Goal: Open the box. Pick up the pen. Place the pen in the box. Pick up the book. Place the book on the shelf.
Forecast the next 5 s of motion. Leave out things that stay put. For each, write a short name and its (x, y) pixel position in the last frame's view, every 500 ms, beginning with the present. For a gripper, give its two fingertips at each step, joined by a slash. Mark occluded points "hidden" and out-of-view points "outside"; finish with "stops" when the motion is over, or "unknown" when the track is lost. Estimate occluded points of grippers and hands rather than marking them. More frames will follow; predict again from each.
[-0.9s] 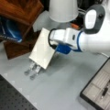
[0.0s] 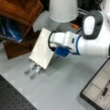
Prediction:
cream-white book: (44, 48) (44, 48) (44, 48) (44, 48) (44, 48) (43, 47) (43, 45) (43, 42) (48, 30) (51, 18) (50, 8)
gripper: (50, 42)/(60, 48) (49, 42)/(58, 48) (49, 42)/(58, 47) (52, 43)/(56, 45) (52, 43)/(53, 44) (53, 42)/(53, 42) (52, 40)/(53, 41) (52, 37)/(53, 37) (58, 27)/(59, 28) (62, 15)/(63, 16) (62, 4)/(63, 5)

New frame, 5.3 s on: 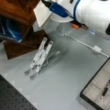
cream-white book: (47, 3) (39, 0) (35, 0) (34, 0) (34, 2) (34, 2) (34, 3) stops
gripper: outside outside outside outside outside outside outside outside/(66, 6) (58, 4)/(72, 13) (61, 20)/(77, 28) (62, 28)/(79, 36)

